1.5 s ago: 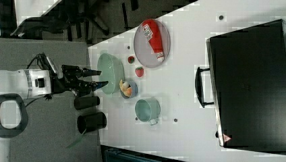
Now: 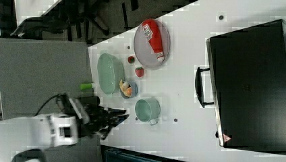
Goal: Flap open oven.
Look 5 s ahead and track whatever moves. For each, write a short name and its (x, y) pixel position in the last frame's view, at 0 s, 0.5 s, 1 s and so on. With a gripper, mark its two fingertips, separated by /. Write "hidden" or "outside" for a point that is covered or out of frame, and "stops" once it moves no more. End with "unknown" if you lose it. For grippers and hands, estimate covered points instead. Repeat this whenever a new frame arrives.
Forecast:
blue oven door with black handle: (210, 87) (210, 87) (210, 87) (210, 87) (209, 87) (207, 86) (205, 86) (203, 85) stops
black robot gripper: (126, 111)/(129, 115) (161, 97)/(165, 99) (185, 93)/(185, 95) (208, 88)/(206, 91) (206, 88)/(204, 90) (203, 88)/(201, 90) (200, 89)/(198, 90) (196, 91)/(194, 92) (183, 89)/(182, 90) (150, 79)/(151, 81) (122, 77)/(124, 81)

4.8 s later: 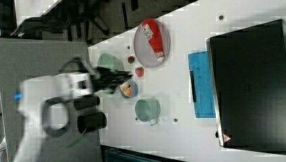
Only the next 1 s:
black robot gripper: (130, 72)/(132, 76) (111, 84)/(112, 89) (97, 92)/(97, 98)

